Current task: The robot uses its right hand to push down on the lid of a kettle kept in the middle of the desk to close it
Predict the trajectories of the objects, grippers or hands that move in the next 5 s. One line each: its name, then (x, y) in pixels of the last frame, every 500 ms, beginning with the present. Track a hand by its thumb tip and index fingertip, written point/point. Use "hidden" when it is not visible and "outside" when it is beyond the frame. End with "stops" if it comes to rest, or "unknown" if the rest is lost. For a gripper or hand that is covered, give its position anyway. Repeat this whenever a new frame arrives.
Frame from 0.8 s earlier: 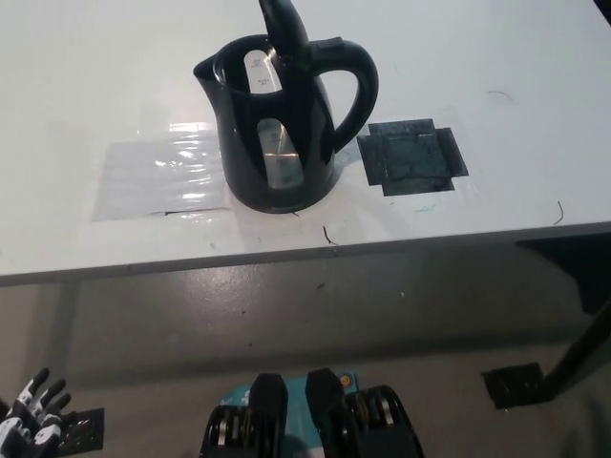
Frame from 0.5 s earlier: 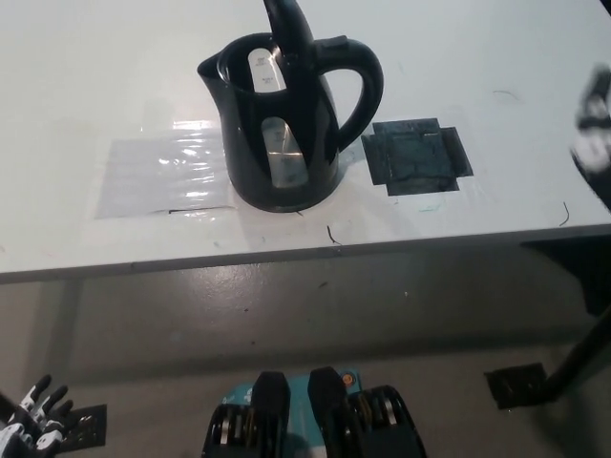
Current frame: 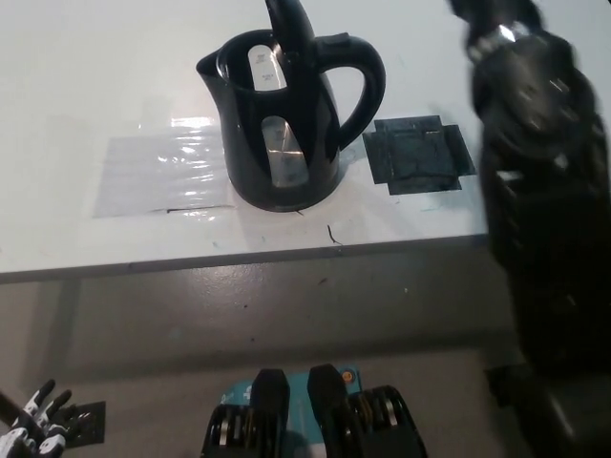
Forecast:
black kettle lid: (290, 19) (294, 19) (288, 19) (272, 35) (262, 53) (267, 58) (266, 57) (262, 57) (262, 57) (256, 61) (262, 58)
left robot hand: (70, 426)/(52, 382) (71, 448)/(60, 398) (87, 450)/(66, 403) (107, 450)/(82, 405) (123, 444)/(99, 398) (124, 441)/(99, 395) (113, 452)/(91, 409) (111, 454)/(90, 415) (109, 448)/(84, 404) (74, 433)/(61, 386) (79, 425)/(61, 379)
right robot hand: outside outside outside (207, 0)/(239, 0) (186, 8)/(215, 0) (170, 26)/(196, 0) (177, 21)/(216, 0) (255, 67)/(290, 5) (392, 180)/(425, 110) (478, 256)/(508, 190) (482, 273)/(503, 229)

